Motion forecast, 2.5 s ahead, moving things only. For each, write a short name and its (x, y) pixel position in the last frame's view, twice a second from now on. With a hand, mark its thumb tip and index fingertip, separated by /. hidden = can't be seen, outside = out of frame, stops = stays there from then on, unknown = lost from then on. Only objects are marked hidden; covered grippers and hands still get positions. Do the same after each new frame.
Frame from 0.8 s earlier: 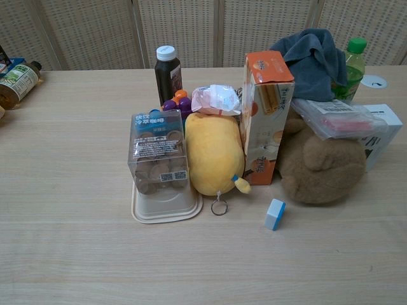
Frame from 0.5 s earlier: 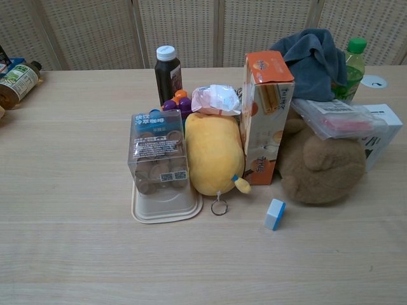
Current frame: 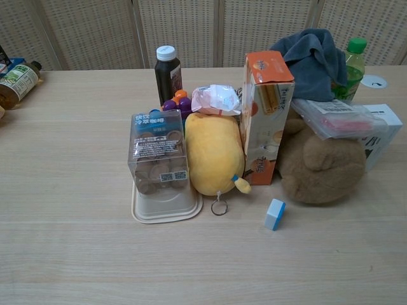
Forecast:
blue-gray cloth: (307, 65) (307, 65) (307, 66) (312, 70) (317, 66) (308, 38)
five-fingered robot hand: outside (333, 79)/(319, 17) (309, 88)/(293, 32) (298, 86)/(292, 50) (298, 72)/(301, 48) (294, 18)/(297, 0)

